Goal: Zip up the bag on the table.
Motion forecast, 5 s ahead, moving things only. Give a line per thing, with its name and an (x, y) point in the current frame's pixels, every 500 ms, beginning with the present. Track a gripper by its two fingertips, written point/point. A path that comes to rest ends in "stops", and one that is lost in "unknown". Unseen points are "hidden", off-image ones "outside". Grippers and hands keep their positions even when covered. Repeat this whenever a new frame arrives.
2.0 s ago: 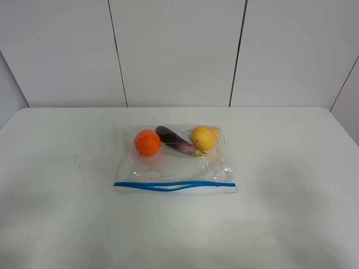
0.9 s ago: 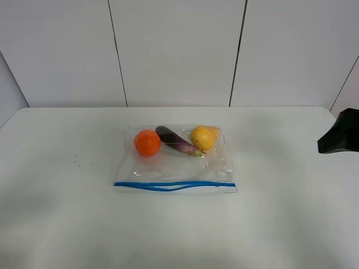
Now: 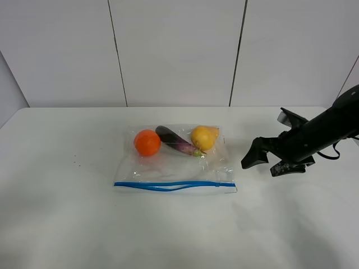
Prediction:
clear zip bag with blue zipper, holding produce: (175, 159) (175, 159) (175, 159) (175, 159) (175, 159) (175, 158) (173, 155) (173, 154) (172, 153) (172, 149) (171, 143)
right gripper: (242, 166)/(271, 174) (233, 165)/(251, 178) (227, 166)/(244, 178) (222, 166)/(238, 179) (215, 167)/(230, 179) (212, 167)/(225, 179) (216, 173)/(221, 178) (217, 176)/(220, 179) (216, 174)/(218, 177) (216, 166)/(218, 169) (216, 156)/(218, 160)

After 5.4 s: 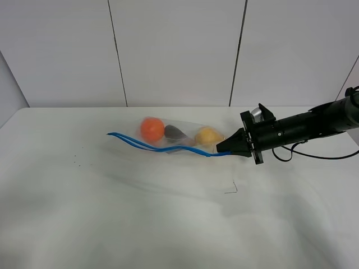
left gripper: outside outside outside (42, 103)/(22, 117) (123, 102)/(117, 115) (179, 125)/(173, 147) (192, 128)/(189, 148) (206, 131)/(204, 149) (210, 133)/(210, 146) (208, 134)/(208, 143) (207, 138)/(207, 140)
right gripper: (217, 148)/(218, 151) (216, 146)/(218, 150) (216, 146)/(218, 149) (216, 146)/(218, 149) (215, 144)/(217, 147) (214, 137)/(216, 140) (214, 136)/(216, 139) stops

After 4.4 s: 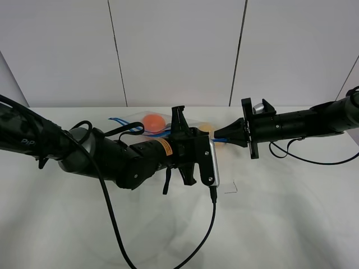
left gripper: (209, 133)/(209, 143) (208, 138)/(208, 140) (206, 136)/(206, 138) (188, 130)/(188, 132) (167, 126)/(167, 128) (137, 128)/(137, 129) (117, 128)/(117, 129) (107, 126)/(109, 129) (91, 123)/(98, 131) (78, 118)/(85, 128) (71, 133)/(50, 136)

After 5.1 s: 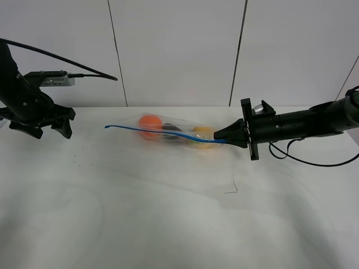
clear zip bag with blue zipper, holding produce: (168, 131) (168, 131) (168, 132) (168, 132) (168, 132) (168, 132) (168, 132) (168, 135) (169, 156) (169, 160) (169, 160)
left gripper: (70, 138)/(40, 138) (54, 147)/(20, 146) (35, 165)/(0, 162) outside outside outside outside outside outside outside outside
right gripper: (214, 135)/(215, 139) (214, 136)/(215, 139) (214, 136)/(215, 140) (214, 137)/(215, 140) (214, 137)/(215, 140) (214, 137)/(215, 140) (214, 137)/(215, 140) (214, 137)/(218, 144) (222, 137)/(241, 160) (266, 132)/(300, 136) (283, 134)/(321, 137)

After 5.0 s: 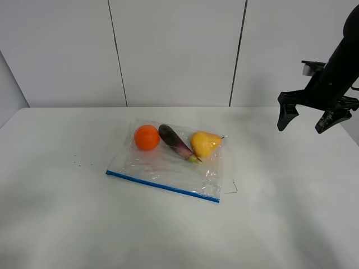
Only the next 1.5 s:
right gripper: (280, 131)/(319, 133) (311, 177)/(347, 183) (338, 212)/(358, 220) outside

